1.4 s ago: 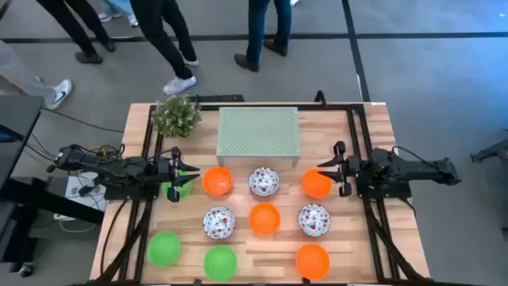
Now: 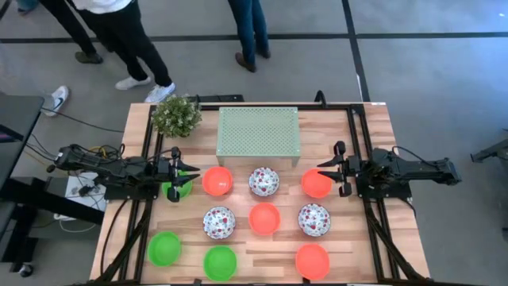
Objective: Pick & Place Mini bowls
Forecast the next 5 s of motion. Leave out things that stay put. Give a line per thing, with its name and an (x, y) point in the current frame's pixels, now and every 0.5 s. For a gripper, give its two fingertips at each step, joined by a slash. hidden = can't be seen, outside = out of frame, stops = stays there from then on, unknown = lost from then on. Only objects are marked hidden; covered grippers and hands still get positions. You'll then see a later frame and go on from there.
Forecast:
robot's left gripper: (200, 171)/(200, 175) (200, 171)/(200, 175) (200, 171)/(200, 175) (201, 172)/(200, 175) (202, 174)/(201, 178) (207, 172)/(206, 177) (190, 186)/(191, 189) (185, 193)/(187, 197) (185, 191)/(187, 194) (182, 191)/(183, 193) (191, 192)/(191, 192)
robot's right gripper: (317, 171)/(317, 166) (317, 171)/(317, 166) (317, 171)/(317, 166) (317, 171)/(317, 166) (321, 167)/(321, 162) (325, 163)/(324, 158) (294, 171)/(293, 166) (286, 171)/(286, 166) (285, 168)/(285, 163) stops

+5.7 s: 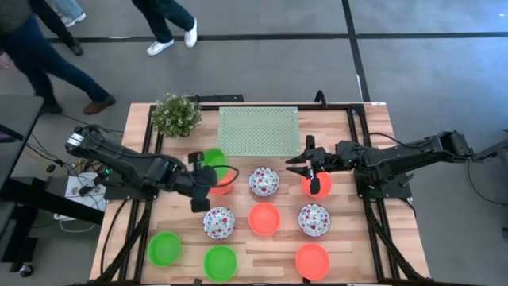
green bowl: (213, 164) (219, 136) (224, 125) (225, 127) (231, 129) stops
robot's left gripper: (216, 179)/(216, 179) (224, 147)/(224, 147) (224, 141)/(224, 141) (225, 142)/(224, 143) (229, 144)/(229, 145) (233, 141)/(233, 145) (233, 145)/(233, 151) (218, 179)/(218, 185) (223, 187)/(223, 193) stops
robot's right gripper: (285, 167)/(285, 162) (285, 167)/(285, 161) (285, 167)/(285, 161) (285, 166)/(285, 161) (285, 166)/(285, 161) (285, 166)/(285, 161) (285, 167)/(285, 162) (281, 175)/(280, 170) (271, 190)/(271, 185) (264, 200)/(263, 195) (268, 212)/(267, 203)

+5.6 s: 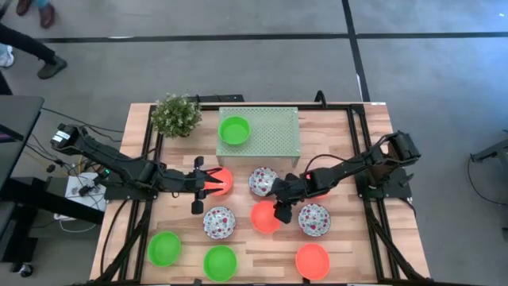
orange bowl: (266, 217) (268, 218) (269, 207) (265, 157) (266, 130) stops
robot's left gripper: (223, 183)/(223, 189) (224, 182)/(224, 188) (224, 182)/(224, 188) (224, 178)/(224, 185) (224, 170)/(225, 176) stops
robot's right gripper: (274, 207)/(276, 200) (275, 202)/(275, 200) (270, 200)/(270, 199) (270, 130)/(270, 130) (272, 119)/(272, 119) (271, 121)/(271, 120) (269, 124)/(271, 120) (279, 130)/(283, 123) (288, 170)/(288, 160) (296, 190)/(294, 180) (276, 198)/(275, 189)

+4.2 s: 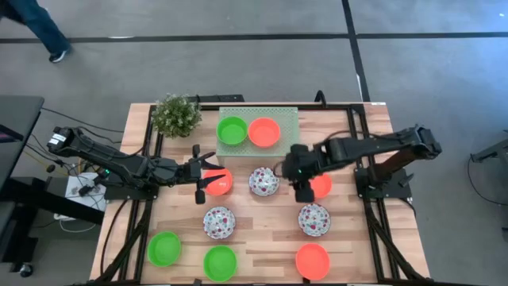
white floral bowl: (264, 181) (264, 181) (264, 181) (265, 181) (277, 173) (293, 140) (293, 129) stops
robot's right gripper: (289, 183)/(288, 173) (285, 193)/(284, 183) (272, 198)/(270, 189) (269, 196)/(268, 194) (278, 193)/(278, 192) (294, 155)/(294, 154) (291, 143)/(291, 142) (290, 144)/(290, 141) (290, 145)/(290, 139) (287, 174)/(287, 167) (298, 194)/(300, 187)

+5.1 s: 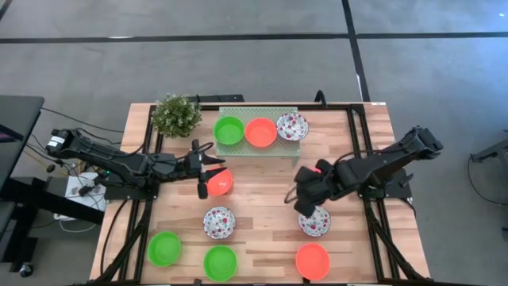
orange bowl: (316, 184) (316, 184) (316, 184) (316, 184) (320, 183) (304, 177) (280, 161) (265, 136) (261, 129) stops
robot's left gripper: (226, 161)/(227, 167) (226, 159)/(227, 165) (226, 159)/(227, 165) (226, 158)/(227, 164) (226, 157)/(227, 163) (226, 156)/(227, 163) (227, 161)/(227, 167) (228, 169)/(228, 176) stops
robot's right gripper: (301, 191)/(305, 185) (303, 186)/(308, 182) (301, 186)/(306, 182) (300, 187)/(305, 184) (304, 187)/(308, 184) (302, 188)/(302, 188) (274, 176)/(274, 176) (263, 148)/(263, 148) (262, 143)/(262, 143) stops

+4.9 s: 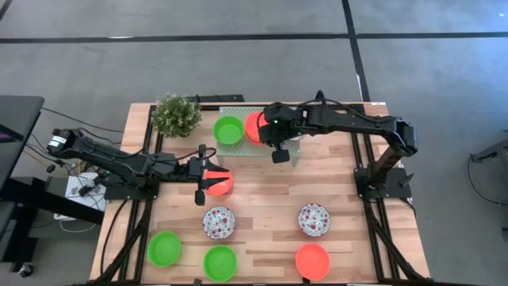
robot's left gripper: (229, 171)/(229, 178) (229, 171)/(229, 178) (229, 171)/(229, 178) (229, 171)/(229, 178) (229, 171)/(229, 178) (230, 173)/(230, 179) (231, 183)/(232, 189) (224, 184)/(226, 188) stops
robot's right gripper: (262, 141)/(262, 140) (264, 145)/(263, 139) (262, 151)/(260, 142) (276, 166)/(274, 158) (291, 189)/(290, 183) (290, 196)/(290, 190) stops

